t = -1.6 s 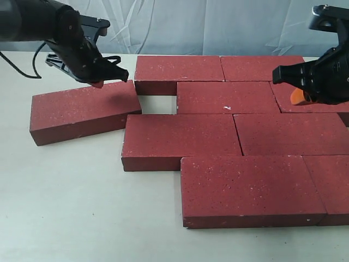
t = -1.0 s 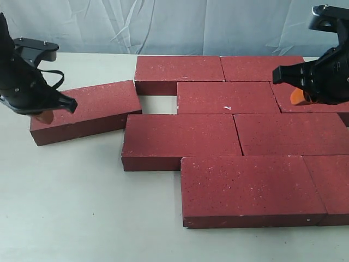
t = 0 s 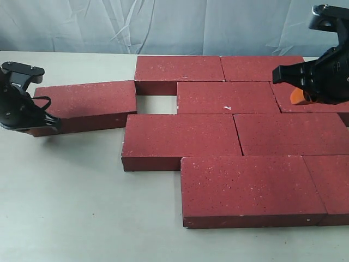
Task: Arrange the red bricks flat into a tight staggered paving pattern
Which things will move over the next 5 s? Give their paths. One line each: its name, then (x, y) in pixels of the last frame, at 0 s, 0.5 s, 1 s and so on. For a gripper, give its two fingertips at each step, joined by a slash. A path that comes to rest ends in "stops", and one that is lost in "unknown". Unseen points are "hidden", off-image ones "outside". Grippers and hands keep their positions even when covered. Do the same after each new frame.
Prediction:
red brick: (83, 108) (82, 105) (80, 103) (80, 103) (79, 103) (76, 104) (86, 104) (88, 104) (88, 104) (88, 104) (98, 104)
robot's left gripper: (37, 132)/(38, 132) (40, 116)/(40, 116) (38, 104)/(38, 104) (69, 83)/(69, 83) (80, 98)/(81, 98) (78, 100)/(78, 100) (87, 100)/(87, 100) (97, 100)/(97, 100) (41, 80)/(42, 80) (27, 106)/(27, 106) (46, 107)/(46, 107)

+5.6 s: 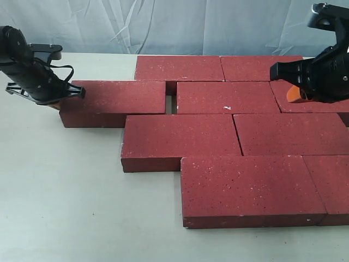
red brick: (113, 104) (121, 104) (124, 104) stops
robot's left gripper: (65, 108)/(65, 108) (75, 108)/(75, 108) (72, 111)/(72, 111) (52, 107)/(53, 107) (18, 98)/(18, 98) outside outside outside stops
robot's right gripper: (290, 97)/(290, 97) (290, 97)/(290, 97) (290, 97)/(290, 97) (289, 101)/(289, 101) (298, 131)/(298, 131) (333, 148)/(333, 148) outside outside outside outside outside

